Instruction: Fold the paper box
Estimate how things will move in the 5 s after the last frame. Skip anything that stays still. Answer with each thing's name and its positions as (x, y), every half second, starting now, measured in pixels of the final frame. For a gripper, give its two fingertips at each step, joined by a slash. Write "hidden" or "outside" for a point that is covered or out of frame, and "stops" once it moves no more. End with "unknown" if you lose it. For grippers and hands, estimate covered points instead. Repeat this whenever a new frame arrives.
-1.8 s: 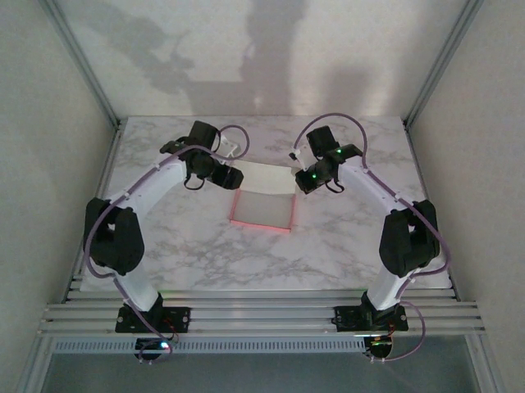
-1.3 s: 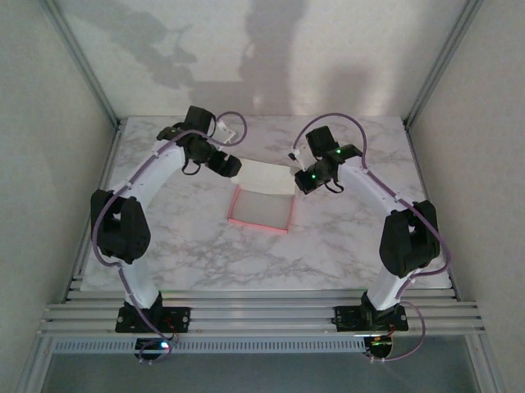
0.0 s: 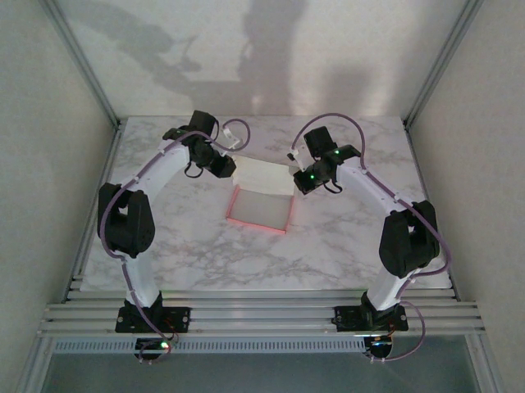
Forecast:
pink paper box: (262, 194) (261, 193) (264, 193) (267, 192) (267, 193) (267, 203) (261, 211) stops
robot's left gripper: (231, 169)/(233, 171) (234, 174)/(236, 175) (238, 172)/(240, 172) (239, 177)/(241, 177) (239, 183)/(241, 183) (237, 192)/(239, 192) (233, 206)/(236, 206) (218, 189)/(232, 192) (218, 192)/(231, 197) (225, 196)/(229, 198) (227, 196)/(228, 196)
robot's right gripper: (300, 184)/(301, 184) (297, 182)/(298, 182) (299, 177)/(300, 177) (297, 175)/(297, 175) (297, 179)/(297, 179) (296, 188)/(296, 188) (293, 201)/(294, 201) (293, 201)/(294, 201) (292, 199)/(293, 199) stops

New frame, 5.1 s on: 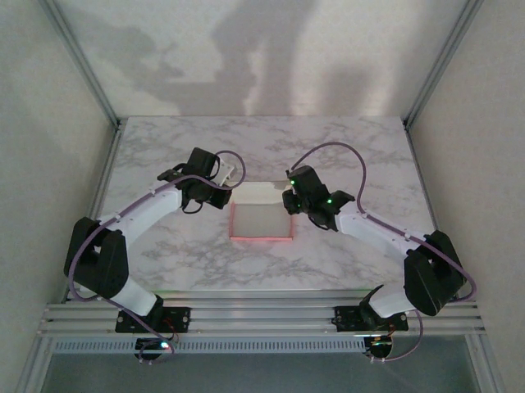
pink paper box: (261, 210) (262, 209) (262, 209) (262, 207) (264, 205) (265, 203) (266, 202) (262, 208) (260, 224) (260, 235) (261, 237)
robot's left gripper: (227, 196)/(228, 196) (227, 195)/(227, 195) (227, 195)/(227, 195) (227, 195)/(228, 196) (233, 191)/(233, 191) (237, 189)/(238, 189) (239, 193)/(239, 193) (234, 205)/(234, 205) (229, 215)/(230, 215) (224, 224)/(227, 224) (227, 225)/(229, 226)
robot's right gripper: (288, 197)/(294, 196) (293, 189)/(302, 187) (292, 192)/(299, 188) (292, 189)/(294, 189) (295, 186)/(295, 186) (297, 186)/(297, 186) (297, 193)/(297, 193) (294, 204)/(294, 204) (289, 214)/(292, 214) (287, 220)/(293, 219) (285, 227)/(301, 224)

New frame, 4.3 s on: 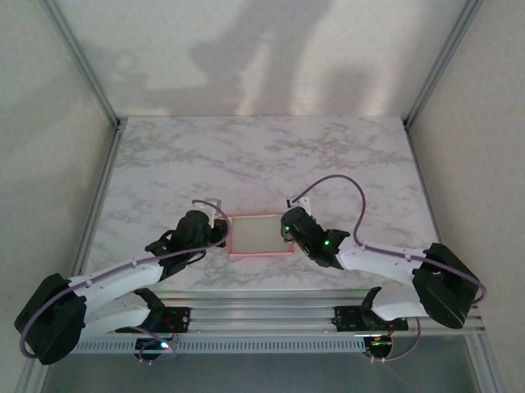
robot's left gripper: (226, 221)/(227, 221) (225, 224)/(228, 225) (228, 226)/(230, 227) (229, 227)/(230, 228) (230, 224)/(233, 224) (211, 226)/(237, 225) (218, 204)/(243, 205) (226, 211)/(246, 209) (226, 230)/(242, 228) (229, 239)/(241, 237) (231, 247)/(238, 245)
robot's right gripper: (287, 219)/(292, 219) (287, 223)/(297, 222) (277, 238)/(303, 229) (284, 253)/(308, 240) (261, 219)/(284, 213) (260, 225)/(274, 223) (260, 227)/(270, 225) (264, 232)/(273, 231) (266, 236)/(274, 235) (265, 238)/(273, 237) (265, 241)/(272, 240)

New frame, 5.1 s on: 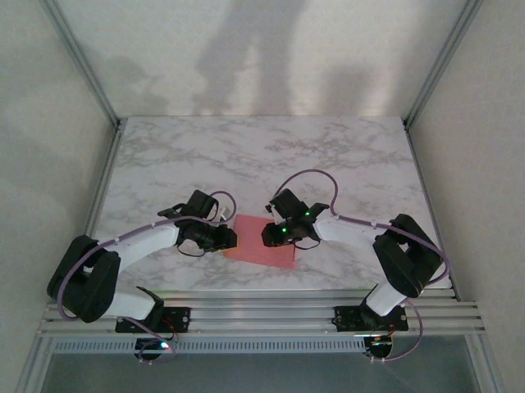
pink paper box: (261, 242) (261, 240) (262, 239) (263, 237) (267, 220) (269, 210) (269, 209) (269, 209) (269, 209) (270, 205) (274, 203)
robot's left gripper: (231, 246)/(237, 245) (225, 238)/(235, 236) (236, 237)/(243, 236) (240, 239)/(247, 238) (243, 229)/(251, 227) (242, 207)/(254, 206) (232, 208)/(255, 205) (235, 214)/(257, 209) (239, 217)/(260, 211) (240, 211)/(260, 205) (240, 200)/(259, 195)
robot's right gripper: (266, 241)/(272, 240) (267, 239)/(274, 238) (268, 233)/(275, 231) (276, 241)/(284, 241) (279, 219)/(286, 220) (280, 206)/(292, 206) (284, 216)/(308, 218) (281, 213)/(304, 216) (280, 214)/(302, 218) (281, 209)/(302, 212) (285, 197)/(306, 200)

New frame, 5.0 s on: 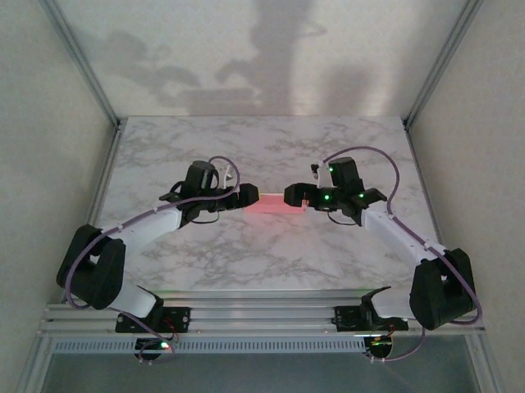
robot's left gripper: (240, 200)/(259, 195) (240, 200)/(259, 195) (237, 202)/(257, 197) (228, 191)/(247, 190) (228, 188)/(240, 190) (232, 190)/(241, 192) (231, 190)/(241, 193) (231, 188)/(242, 192) (233, 191)/(242, 194) (239, 191)/(241, 192) (242, 192)/(242, 192)
robot's right gripper: (285, 197)/(306, 200) (285, 198)/(307, 203) (287, 199)/(309, 205) (296, 204)/(319, 205) (309, 200)/(322, 198) (309, 202)/(320, 200) (307, 200)/(316, 198) (307, 197)/(312, 196) stops

